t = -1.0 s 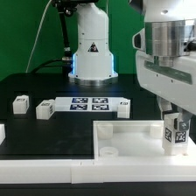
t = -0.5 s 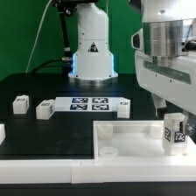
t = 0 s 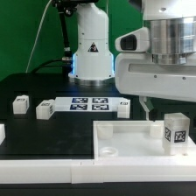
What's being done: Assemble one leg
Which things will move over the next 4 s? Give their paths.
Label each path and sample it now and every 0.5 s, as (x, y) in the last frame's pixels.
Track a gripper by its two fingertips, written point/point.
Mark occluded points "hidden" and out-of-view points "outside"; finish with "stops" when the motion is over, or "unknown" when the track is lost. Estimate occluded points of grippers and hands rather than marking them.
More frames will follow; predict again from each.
white table leg with tags: (176, 135) (176, 135) (175, 134) (172, 134) (171, 134) (175, 135) (176, 135) (174, 135) (172, 135)
gripper: (156, 120)/(194, 126) (156, 127)/outside (156, 130)/(186, 126) (163, 129)/(180, 127) (162, 127)/(179, 129) (168, 125)/(178, 130) (174, 124)/(175, 131) (174, 123)/(171, 130) (176, 120)/(172, 135)

